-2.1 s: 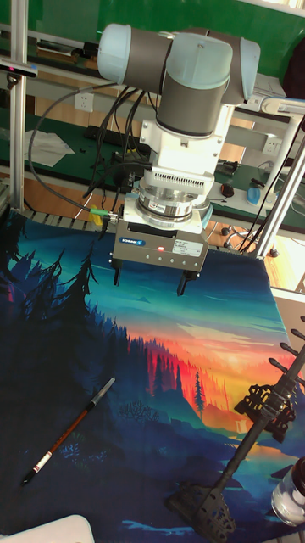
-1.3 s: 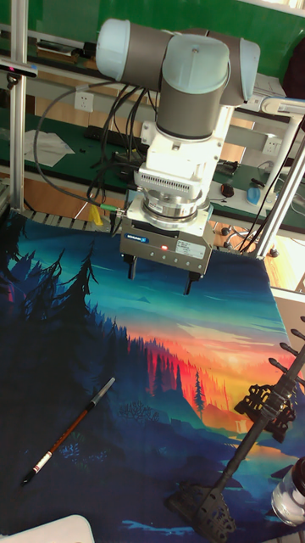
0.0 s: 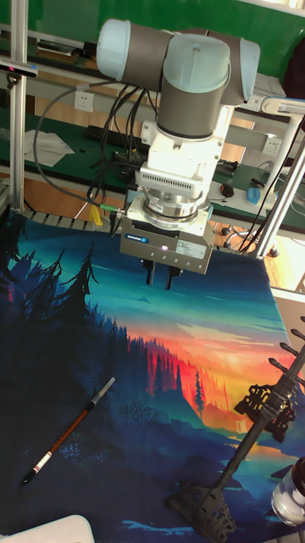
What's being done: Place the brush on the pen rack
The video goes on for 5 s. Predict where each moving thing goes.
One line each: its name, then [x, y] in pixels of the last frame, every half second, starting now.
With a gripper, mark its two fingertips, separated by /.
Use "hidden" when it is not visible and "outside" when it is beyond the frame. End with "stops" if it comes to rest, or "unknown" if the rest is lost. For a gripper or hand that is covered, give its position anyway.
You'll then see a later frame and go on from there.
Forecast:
robot gripper: [149, 284]/[168, 290] [151, 285]/[165, 289] [152, 286]/[162, 288] [148, 287]/[155, 289] [140, 288]/[146, 291] [135, 290]/[142, 293] [131, 291]/[137, 295] [127, 291]/[133, 294] [122, 286]/[129, 290] [120, 292]/[126, 295] [116, 298]/[123, 301]

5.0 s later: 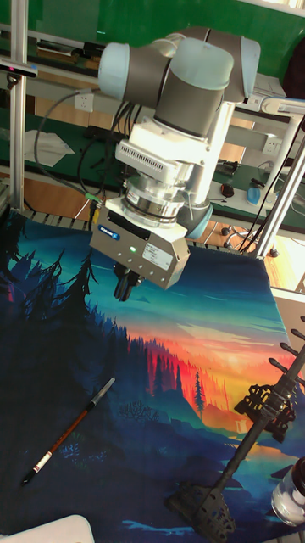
robot gripper: [116, 298]/[123, 301] [106, 321]/[115, 324] [96, 343]/[107, 347] [79, 369]/[92, 375] [66, 389]/[82, 396] [63, 399]/[78, 406] [60, 408]/[75, 415] [59, 414]/[75, 420] [61, 420]/[76, 426] [60, 432]/[75, 438] [58, 429]/[73, 434]

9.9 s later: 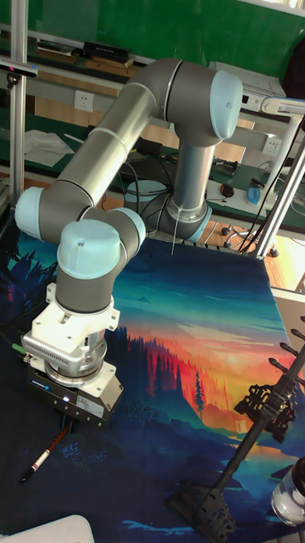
brown calligraphy brush: [66, 429] [66, 429] [67, 429] [90, 420] [119, 408] [147, 396] [170, 377] [193, 358] [209, 345] [203, 354] [197, 362]
robot gripper: [63, 429]/[71, 433] [64, 429]/[71, 432] [65, 428]/[72, 431] [87, 420]/[95, 421] [115, 410]/[123, 408] [142, 399]/[151, 395] [163, 382]/[172, 377] [184, 365]/[192, 358] [200, 353]/[208, 345] [194, 362]/[202, 354] [187, 371]/[196, 362]

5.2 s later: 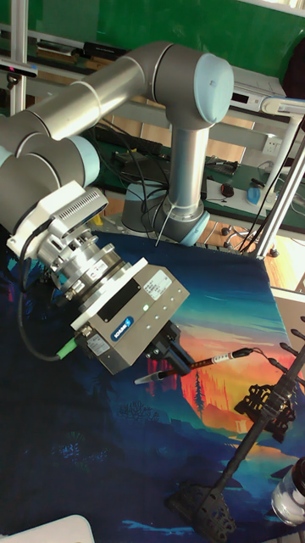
brown calligraphy brush: [194, 366] [200, 366] [203, 367] [204, 370] [202, 374] [199, 380] [199, 381] [201, 379] [201, 382] [201, 386] [202, 388]
robot gripper: [185, 375]/[193, 366] [190, 375]/[199, 366] [193, 376]/[201, 367] [195, 379]/[202, 370] [193, 384]/[201, 375] [190, 389]/[198, 380] [190, 390]/[198, 381] [192, 388]/[200, 379] [192, 392]/[200, 383] [192, 396]/[200, 386] [194, 398]/[202, 388]

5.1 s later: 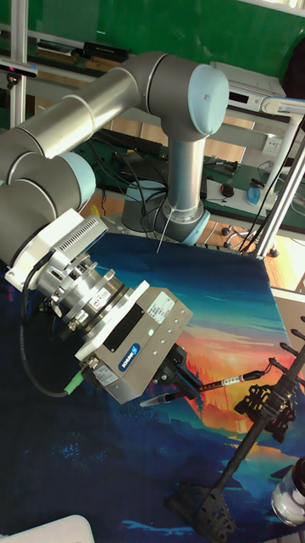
brown calligraphy brush: [203, 388] [205, 390] [208, 391] [203, 384] [206, 382] [209, 380] [212, 379] [215, 382] [209, 390] [208, 393] [207, 395]
robot gripper: [194, 398]/[202, 389] [197, 399]/[205, 390] [200, 400]/[208, 391] [195, 393]/[203, 384] [198, 390]/[206, 381] [200, 387]/[208, 379] [203, 386]/[211, 377] [206, 390]/[213, 381] [202, 399]/[210, 390] [200, 403]/[208, 394] [199, 405]/[207, 396]

